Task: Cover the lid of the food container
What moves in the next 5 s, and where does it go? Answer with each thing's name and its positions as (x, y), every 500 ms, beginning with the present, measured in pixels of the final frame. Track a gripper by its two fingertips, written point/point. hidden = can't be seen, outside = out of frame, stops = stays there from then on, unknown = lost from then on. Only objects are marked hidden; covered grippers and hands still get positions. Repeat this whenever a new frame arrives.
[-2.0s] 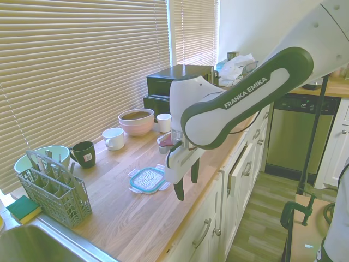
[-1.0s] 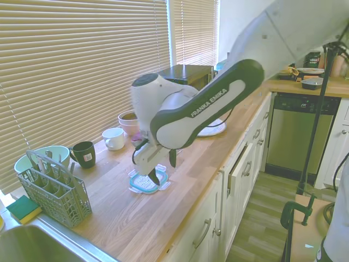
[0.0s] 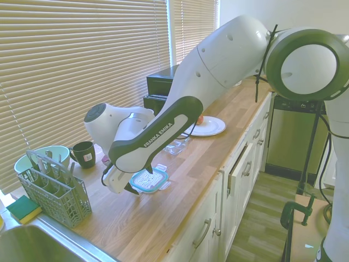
clear lid with blue rim: (149, 180) (149, 179) (150, 179) (151, 178) (154, 175) (154, 173) (153, 172) (153, 168) (156, 161) (158, 154) (160, 145)
robot gripper: (139, 194)/(152, 174) (137, 193)/(150, 172) (136, 191)/(148, 171) (138, 190)/(148, 173) (142, 188)/(147, 178) (142, 184)/(145, 179) (139, 178)/(142, 175) (143, 167)/(146, 164) (151, 151)/(154, 149) (156, 140)/(158, 138) (158, 132)/(161, 130)

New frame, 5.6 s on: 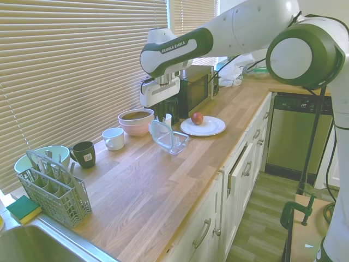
clear lid with blue rim: (162, 134) (164, 133) (166, 132) (169, 131) (172, 132) (174, 132) (174, 134) (172, 136) (171, 138) stops
robot gripper: (161, 122)/(164, 121) (164, 120)/(167, 119) (168, 118)/(170, 117) (172, 117)/(175, 115) (179, 119)/(181, 117) (183, 121)/(186, 119) (183, 125)/(186, 123) (183, 129)/(186, 128) (182, 132)/(185, 130) stops

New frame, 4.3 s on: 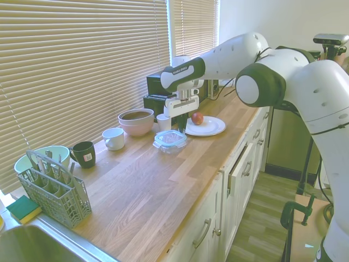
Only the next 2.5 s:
robot gripper: (181, 133)/(184, 131) (180, 133)/(184, 131) (180, 134)/(183, 131) (177, 132)/(182, 129) (173, 127)/(179, 124) (171, 125)/(177, 121)

